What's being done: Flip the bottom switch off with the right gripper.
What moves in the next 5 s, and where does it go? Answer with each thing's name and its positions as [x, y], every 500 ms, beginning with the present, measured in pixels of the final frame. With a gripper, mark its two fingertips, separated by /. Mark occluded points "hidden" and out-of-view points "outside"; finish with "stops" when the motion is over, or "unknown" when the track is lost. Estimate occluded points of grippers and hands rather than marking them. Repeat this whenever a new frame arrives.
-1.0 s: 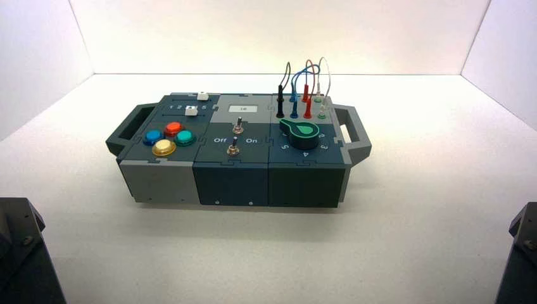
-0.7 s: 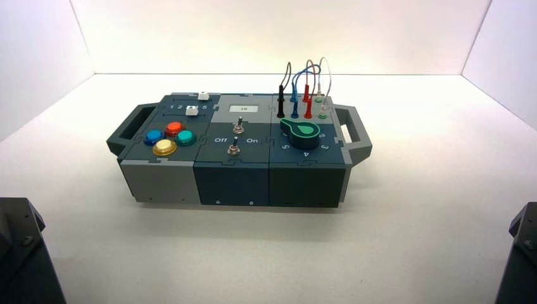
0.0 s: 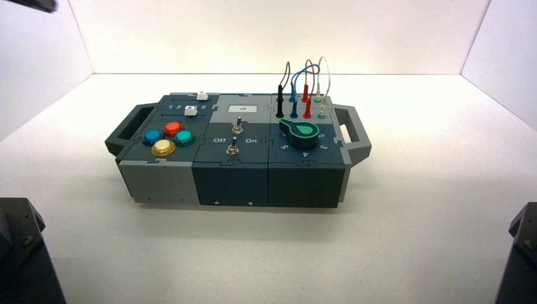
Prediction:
left gripper: [52, 12]/[55, 8] [123, 55]/[128, 53] [131, 98]/[136, 96] [136, 123]/[142, 120] [139, 127]/[144, 125] [141, 124]/[146, 123] stops
right gripper: outside [392, 8]/[395, 13] [370, 1]/[373, 5] [335, 34]/[339, 39] [299, 71]/[304, 74] [268, 121]/[274, 123] [259, 146]/[264, 147] [249, 151]/[253, 152] [245, 153]/[249, 154] [241, 153]/[246, 153] [237, 156]/[241, 156]

